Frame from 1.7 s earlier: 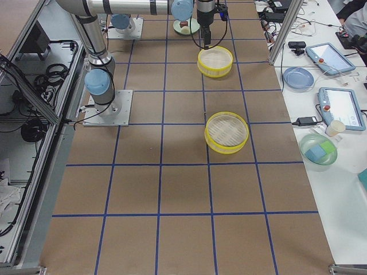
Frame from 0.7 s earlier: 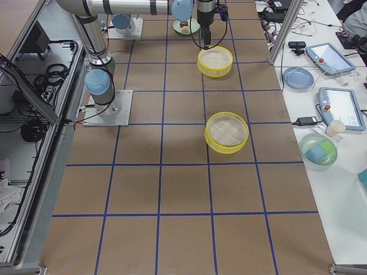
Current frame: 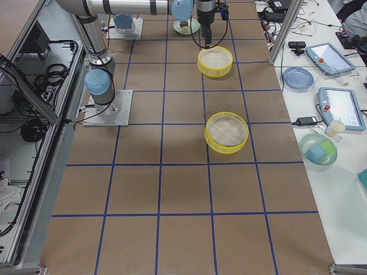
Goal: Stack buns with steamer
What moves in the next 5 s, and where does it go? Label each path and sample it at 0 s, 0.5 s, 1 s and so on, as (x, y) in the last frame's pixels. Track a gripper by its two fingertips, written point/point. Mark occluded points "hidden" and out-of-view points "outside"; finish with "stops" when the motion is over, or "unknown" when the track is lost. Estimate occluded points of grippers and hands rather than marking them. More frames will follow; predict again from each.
yellow steamer tray: (227, 133) (227, 133) (227, 133) (227, 133) (227, 133) (227, 133) (227, 133) (227, 133) (227, 133) (226, 127) (225, 118)
white bun: (187, 29) (187, 29) (187, 29) (187, 29) (187, 29) (187, 29) (187, 28) (192, 25) (197, 22) (204, 28) (212, 36)
robot's left gripper: outside (196, 7)/(199, 13) (189, 16)/(191, 22) (187, 20)/(188, 26) (187, 23)/(187, 27) (186, 24)/(187, 28) (186, 27)/(186, 30) (189, 26)/(189, 26) (198, 20)/(198, 20) (213, 21)/(214, 22) (221, 30)/(221, 30)
robot's right gripper: (205, 38)/(207, 49) (206, 38)/(209, 49) (215, 45)/(217, 57) (221, 76)/(222, 89) (227, 105)/(228, 119) (231, 127)/(232, 142) (230, 137)/(234, 151) (229, 142)/(232, 153) (228, 149)/(229, 153) (229, 148)/(229, 150) (228, 137)/(228, 139)

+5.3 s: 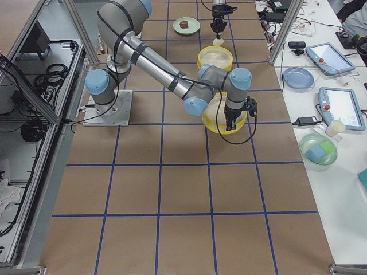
yellow steamer tray: (224, 113) (224, 99) (223, 85) (221, 74) (219, 62) (217, 53) stops
brown bun: (183, 24) (183, 24) (183, 24) hidden hidden hidden hidden hidden hidden hidden (205, 8)
robot's left gripper: (218, 39)/(219, 39) (217, 40)/(223, 39) (220, 27)/(229, 27) (211, 6)/(217, 10) (196, 10)/(199, 16) (187, 20)/(190, 25) (185, 21)/(187, 27) (186, 24)/(187, 26) (192, 21)/(193, 22) (199, 16)/(200, 16) (205, 10)/(206, 10)
robot's right gripper: (228, 127)/(228, 129) (226, 110)/(227, 111) (226, 97)/(226, 98) (223, 76)/(223, 77) (217, 61)/(216, 62) (212, 61)/(212, 62) (212, 60)/(212, 61) (213, 62)/(213, 63) stops

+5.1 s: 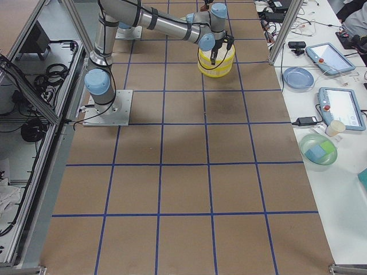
brown bun: (205, 8) hidden hidden hidden hidden (224, 49) stops
robot's left gripper: (205, 9)/(206, 10) (214, 6)/(215, 6) (225, 11)/(226, 11) (224, 25)/(225, 25) (219, 35)/(222, 34) (216, 32)/(227, 31) (220, 21)/(229, 21) outside/(219, 3) outside outside outside
robot's right gripper: (213, 64)/(213, 65) (214, 63)/(213, 65) (214, 53)/(213, 62) (207, 49)/(207, 60) (196, 37)/(197, 49) (196, 32)/(198, 43) (196, 33)/(198, 44) (196, 33)/(198, 44) stops

